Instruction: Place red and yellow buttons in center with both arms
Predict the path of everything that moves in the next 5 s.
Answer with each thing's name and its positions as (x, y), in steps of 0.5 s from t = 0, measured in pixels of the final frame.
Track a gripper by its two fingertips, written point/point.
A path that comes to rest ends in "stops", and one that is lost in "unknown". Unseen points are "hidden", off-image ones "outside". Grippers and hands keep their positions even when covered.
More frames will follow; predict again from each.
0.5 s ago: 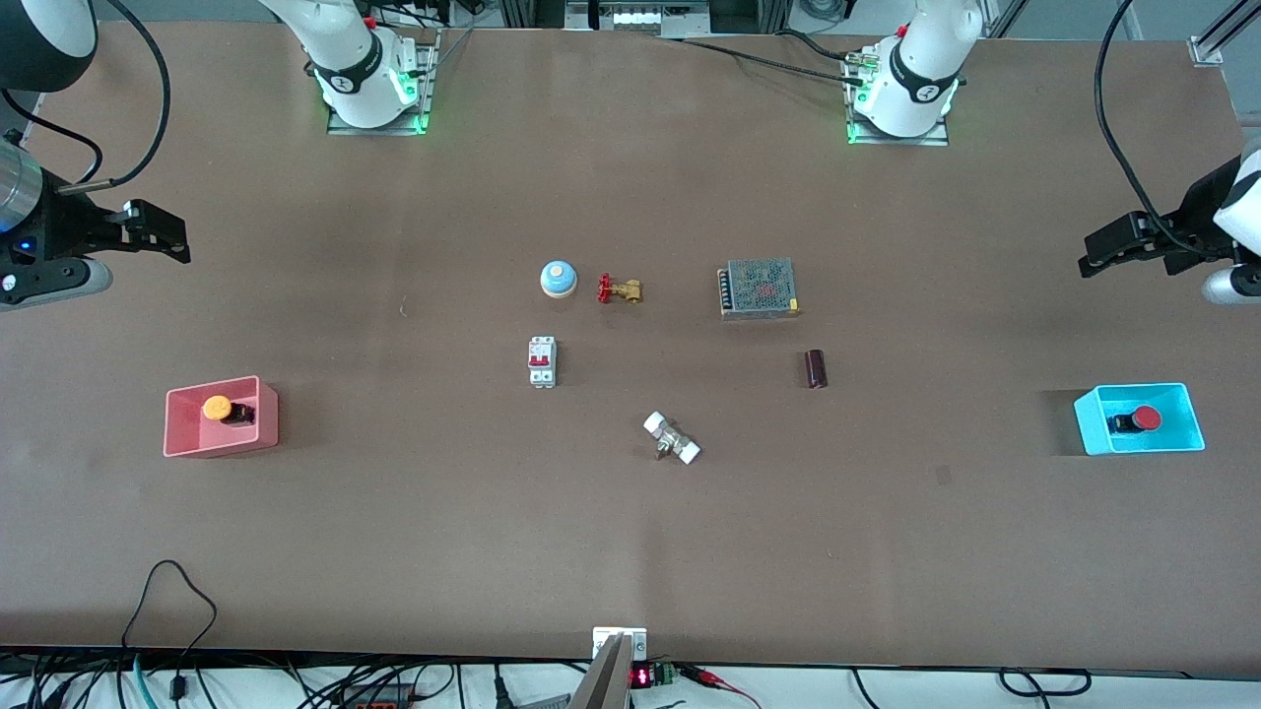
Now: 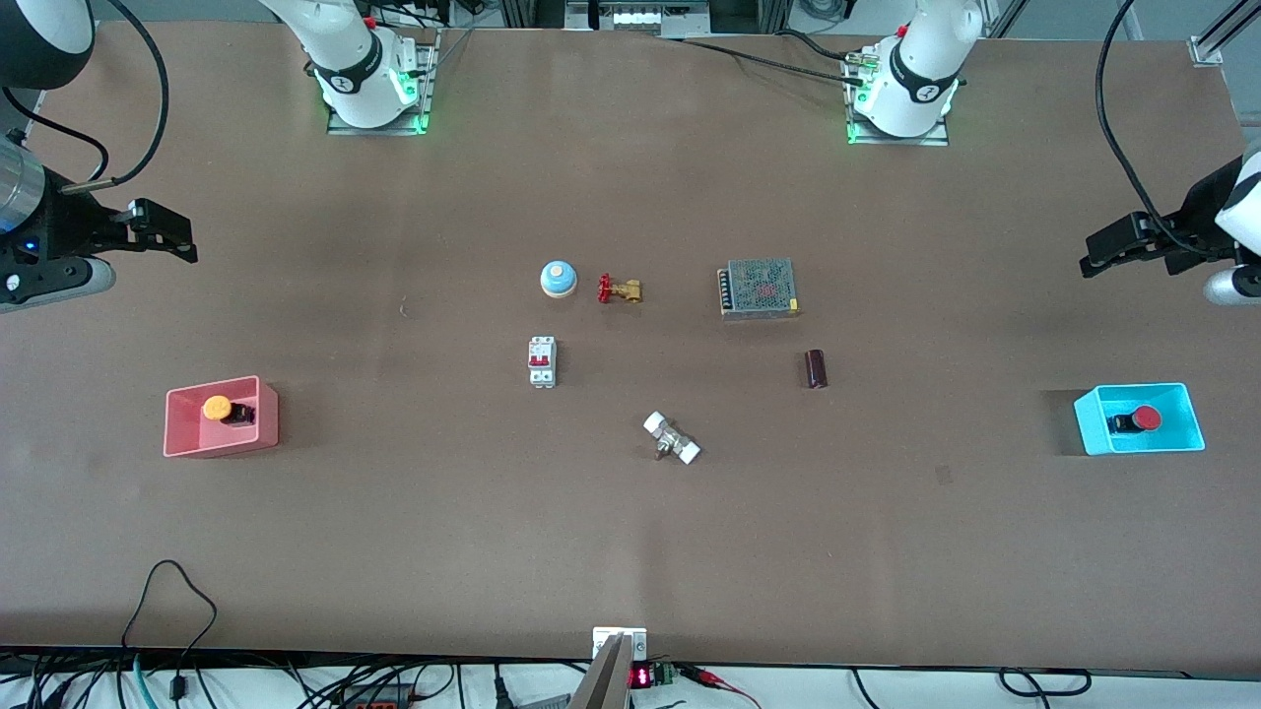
yellow push button: (228, 410) (228, 410) (228, 410) (228, 410) (228, 410) (228, 410) (228, 410) (228, 410) (227, 410) (224, 412) (255, 406)
red push button: (1135, 420) (1135, 420) (1135, 420) (1135, 420) (1135, 420) (1135, 420) (1135, 420) (1135, 420) (1143, 423) (1147, 409) (1112, 377)
robot's left gripper: (1086, 270)/(1163, 269) (1115, 343)/(1183, 332) (1135, 406)/(1191, 395) (1131, 414)/(1185, 411) (1123, 419)/(1176, 418) (1117, 418)/(1168, 418) (1117, 417)/(1152, 419) (1119, 419)/(1148, 420) (1125, 421)/(1148, 422) (1173, 410)/(1199, 412) (1077, 365)/(1100, 371)
robot's right gripper: (111, 273)/(190, 256) (118, 275)/(192, 259) (159, 309)/(225, 295) (130, 372)/(194, 360) (151, 415)/(211, 404) (176, 424)/(234, 412) (186, 421)/(243, 409) (196, 418)/(232, 410) (203, 417)/(230, 411) (208, 416)/(230, 412) (193, 405)/(218, 399)

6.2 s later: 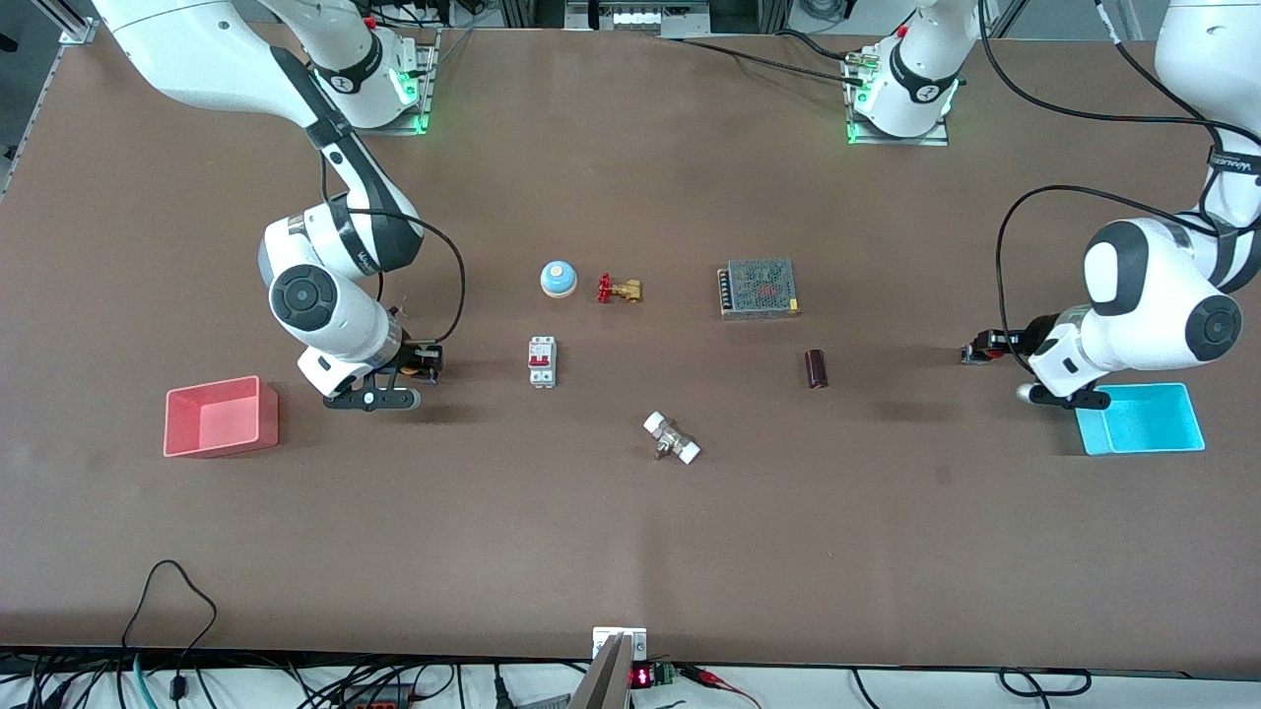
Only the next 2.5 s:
robot's left gripper: (975, 346)/(996, 348) (965, 345)/(992, 347) (989, 352)/(1042, 357) (1045, 359)/(1105, 361) (1038, 355)/(1105, 356) (1091, 324)/(1167, 320)
robot's right gripper: (403, 370)/(424, 369) (404, 369)/(426, 369) (402, 370)/(432, 370) (384, 381)/(436, 382) (279, 379)/(342, 376) (143, 343)/(220, 339)

